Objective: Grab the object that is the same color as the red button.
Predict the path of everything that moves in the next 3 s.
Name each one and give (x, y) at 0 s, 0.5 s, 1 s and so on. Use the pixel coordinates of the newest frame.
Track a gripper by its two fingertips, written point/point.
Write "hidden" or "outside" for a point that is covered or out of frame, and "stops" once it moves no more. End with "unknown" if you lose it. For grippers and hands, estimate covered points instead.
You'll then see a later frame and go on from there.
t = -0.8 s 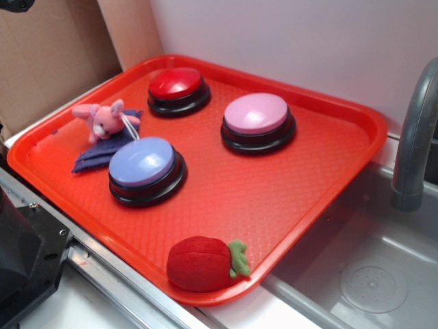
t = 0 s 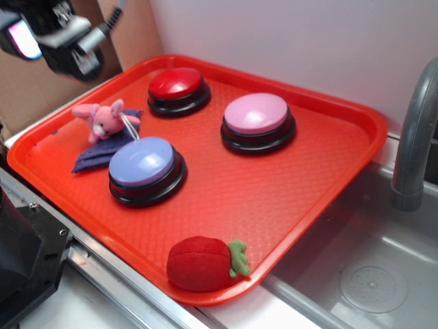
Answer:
red plush strawberry: (207, 264) (207, 264) (206, 264) (205, 263) (196, 256) (163, 177) (109, 77)
robot's right gripper: (46, 64)/(87, 80) (132, 162)/(170, 192) (170, 234)/(211, 274) (176, 262)/(216, 307) (172, 264)/(205, 296) (151, 201)/(179, 219) (98, 93)/(126, 99)

